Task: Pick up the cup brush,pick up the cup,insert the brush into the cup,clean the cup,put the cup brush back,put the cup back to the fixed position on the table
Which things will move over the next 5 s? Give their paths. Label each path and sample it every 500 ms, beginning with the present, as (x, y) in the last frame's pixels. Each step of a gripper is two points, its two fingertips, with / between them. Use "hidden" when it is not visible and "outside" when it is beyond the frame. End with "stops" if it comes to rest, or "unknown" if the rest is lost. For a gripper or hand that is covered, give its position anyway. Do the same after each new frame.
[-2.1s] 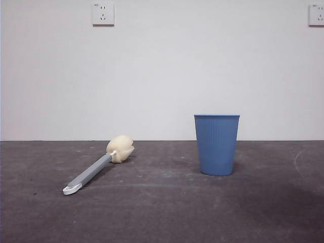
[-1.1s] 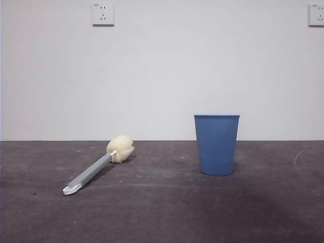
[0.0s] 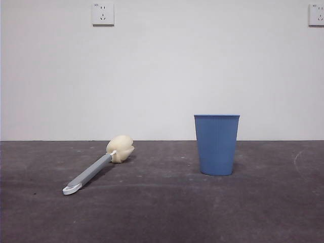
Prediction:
sponge cup brush with grey handle: (101, 163) (101, 163) (101, 163) (101, 163) (101, 163) (101, 163) (102, 163) (104, 164) (108, 142) (112, 86) (93, 33)
left gripper: outside outside (27, 47)/(65, 14) (45, 108)/(90, 96) (57, 161)/(107, 164) (58, 178)/(105, 183) (65, 182)/(94, 186) (73, 183)/(86, 188) (72, 159)/(84, 164) (72, 100)/(84, 104) (44, 48)/(57, 51)
right gripper: outside outside outside outside outside outside outside outside outside (278, 2)/(317, 60) (252, 106)/(294, 130)

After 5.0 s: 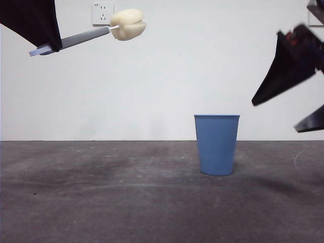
sponge cup brush with grey handle: (93, 33) (93, 34) (93, 36) (93, 37) (93, 37) (91, 44) (91, 58) (101, 77) (121, 96) (134, 109) (135, 114)
blue ribbed plastic cup: (217, 144) (217, 144) (217, 144) (217, 144) (216, 141) (222, 128) (232, 113) (239, 101) (230, 97) (212, 101) (207, 104)
left gripper: (45, 48)/(57, 51) (43, 48)/(57, 52) (42, 48)/(56, 52) (42, 49)/(55, 52) (42, 49)/(55, 52) (31, 53)/(44, 57) (15, 62)/(27, 67) (5, 76)/(12, 81) (26, 96)/(32, 102) (42, 113)/(49, 120) (43, 122)/(50, 130)
right gripper: (254, 104)/(296, 129) (221, 145)/(263, 156) (204, 155)/(243, 162) (198, 153)/(231, 157) (197, 158)/(221, 158) (207, 151)/(229, 148) (229, 139)/(246, 132) (262, 128)/(268, 115) (262, 121)/(253, 102) (247, 123)/(232, 100) (245, 126)/(228, 102)

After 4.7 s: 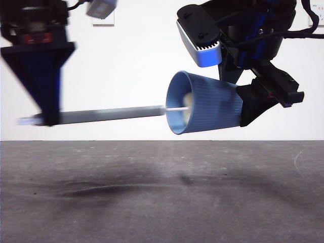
sponge cup brush with grey handle: (137, 112) (134, 115) (134, 118) (141, 108) (104, 98) (83, 98) (87, 117) (100, 151) (107, 165) stops
blue ribbed plastic cup: (206, 103) (209, 105) (212, 106) (212, 102) (212, 84) (240, 36) hidden hidden hidden hidden (206, 69)
left gripper: (45, 118)/(52, 126) (42, 125)/(50, 132) (43, 130)/(50, 138) (51, 118)/(58, 125) (9, 102)/(15, 108) (13, 107)/(22, 112) (47, 136)/(62, 140) (68, 170)/(82, 175) (78, 184)/(93, 188) (62, 167)/(98, 165) (20, 50)/(52, 35)
right gripper: (242, 125)/(226, 101) (246, 127)/(230, 102) (250, 128)/(234, 103) (246, 126)/(238, 105) (234, 116)/(241, 100) (237, 60)/(264, 48) outside outside outside outside (189, 99)/(215, 97)

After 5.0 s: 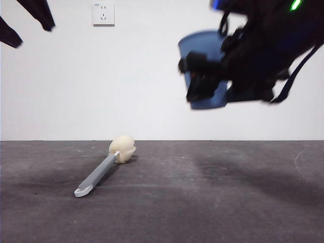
blue ribbed plastic cup: (206, 69) (208, 108) (210, 140) (212, 145) stops
left gripper: (18, 46)/(50, 29) (8, 43)/(35, 28) (0, 41)/(22, 27) (0, 42)/(19, 28) (0, 43)/(18, 29) (0, 42)/(15, 28) (0, 40)/(10, 23) (0, 41)/(8, 21) (0, 44)/(5, 27) (0, 30)/(13, 10) outside
right gripper: (189, 99)/(215, 97) (192, 135)/(217, 133) (195, 164)/(219, 162) (194, 169)/(225, 166) (203, 167)/(251, 167) (226, 149)/(281, 157) outside outside outside outside outside

